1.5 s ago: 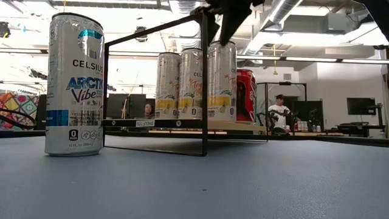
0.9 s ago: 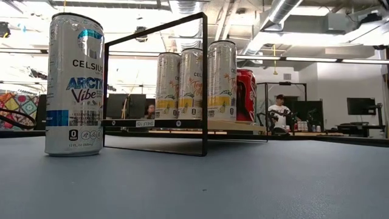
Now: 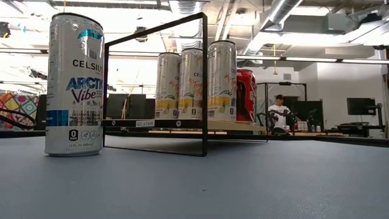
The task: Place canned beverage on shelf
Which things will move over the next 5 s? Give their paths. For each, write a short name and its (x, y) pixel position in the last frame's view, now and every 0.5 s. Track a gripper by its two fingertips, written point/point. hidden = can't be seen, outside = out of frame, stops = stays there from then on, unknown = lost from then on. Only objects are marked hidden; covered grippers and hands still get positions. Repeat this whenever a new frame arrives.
robot's right gripper: outside outside outside outside outside outside outside outside outside outside outside/(367, 3)

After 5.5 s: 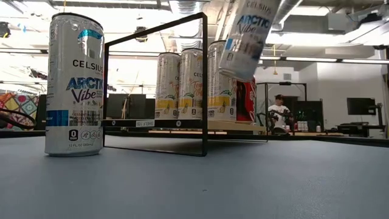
Celsius Arctic Vibe can: (251, 28) (226, 35) (213, 56) (212, 57) (207, 63) (205, 68) stops
robot's right gripper: outside/(256, 2) outside (233, 39)/(208, 34) (238, 36)/(210, 33) (240, 39)/(204, 35) (222, 44)/(194, 37) outside/(227, 4) outside (207, 5)/(232, 22) (194, 8)/(220, 25) (191, 23)/(218, 37)

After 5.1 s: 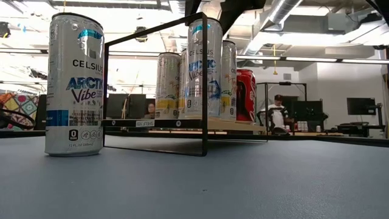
Celsius Arctic Vibe can: (204, 68) (204, 68) (201, 68) (191, 71) (176, 73) (163, 71) (156, 67) (152, 65) (147, 73) stops
robot's right gripper: (190, 25)/(218, 39) (194, 30)/(219, 43) (193, 30)/(211, 41) (188, 34)/(199, 46) (176, 34)/(184, 46) (166, 31)/(169, 41) (164, 31)/(164, 40) (163, 27)/(160, 35) (160, 41)/(156, 47) (163, 41)/(157, 47) (163, 38)/(155, 45)

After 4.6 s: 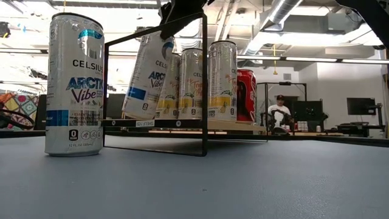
robot's left gripper: outside outside outside outside outside outside outside outside outside outside (109, 5)/outside
robot's right gripper: (164, 40)/(157, 46) (163, 38)/(155, 45) (163, 39)/(156, 47) (161, 28)/(155, 36) (160, 18)/(159, 22) (163, 39)/(163, 39) (161, 36)/(161, 36) (158, 32)/(158, 32) (160, 47)/(160, 47) (166, 34)/(166, 34) outside

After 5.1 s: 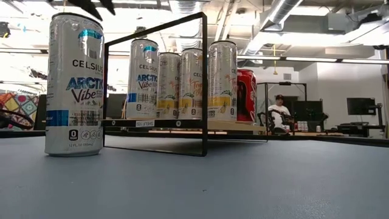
robot's left gripper: (108, 13)/(118, 7) (127, 18)/(131, 8) (123, 46)/(123, 46) (131, 54)/(131, 54) (132, 50)/(132, 50) stops
robot's right gripper: outside outside outside outside outside outside (159, 31)/(159, 31) (156, 42)/(156, 42) (157, 51)/(157, 51) (163, 58)/(163, 58) (165, 58)/(165, 58)

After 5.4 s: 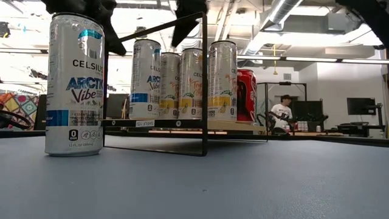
Celsius Arctic Vibe can: (75, 85) (75, 85) (75, 85) (75, 85) (75, 85) (75, 85) (75, 85) (97, 92) (124, 108) (113, 120) (106, 130)
beverage can with black lid: hidden hidden hidden hidden hidden hidden hidden hidden (16, 129) (2, 128) hidden
robot's left gripper: (129, 49)/(129, 49) outside outside outside outside outside outside outside outside outside outside
robot's right gripper: (171, 47)/(171, 47) outside outside outside outside outside outside outside outside outside outside

